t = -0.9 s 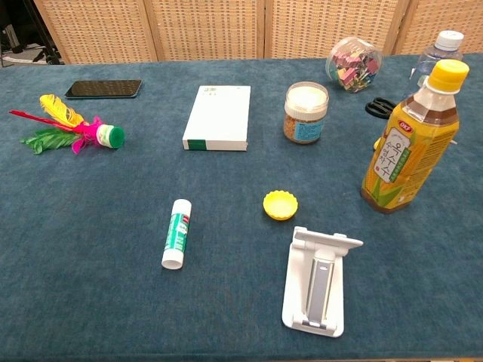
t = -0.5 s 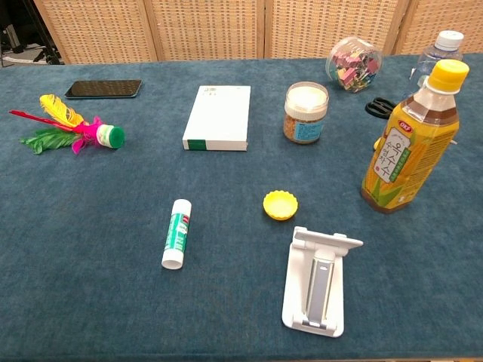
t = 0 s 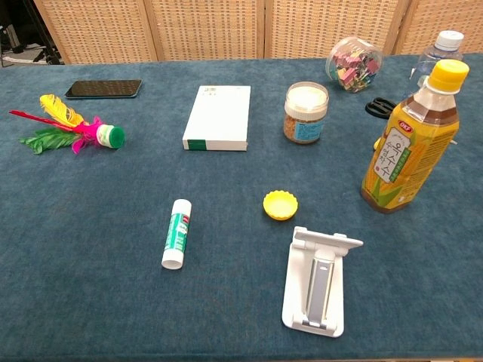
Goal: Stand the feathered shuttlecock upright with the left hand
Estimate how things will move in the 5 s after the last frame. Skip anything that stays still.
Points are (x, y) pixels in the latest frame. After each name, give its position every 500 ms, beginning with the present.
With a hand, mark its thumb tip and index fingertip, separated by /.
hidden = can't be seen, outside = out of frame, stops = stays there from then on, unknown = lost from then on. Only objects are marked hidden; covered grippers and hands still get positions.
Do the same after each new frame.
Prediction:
colorful feathered shuttlecock: (72, 129) (72, 129) (72, 129) (72, 129) (72, 129) (72, 129) (72, 129) (68, 119) (67, 94) (79, 74) (83, 83)
left robot hand: outside outside outside outside (11, 116)/(17, 102) (17, 117)/(22, 105) (20, 117)/(21, 109) (17, 99)/(13, 93) (21, 57)/(16, 49) (29, 36)/(23, 27) (39, 48)/(40, 30)

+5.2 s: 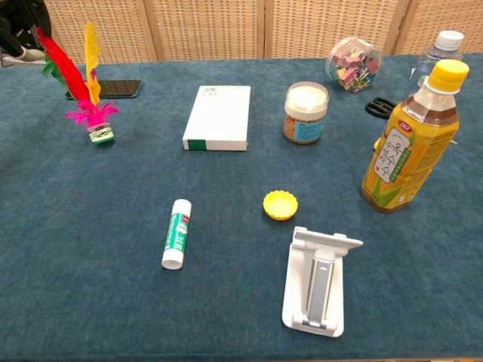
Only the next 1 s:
colorful feathered shuttlecock: (83, 89) (84, 97) (85, 101)
left robot hand: (43, 55)/(48, 34) (41, 45)/(48, 10) outside

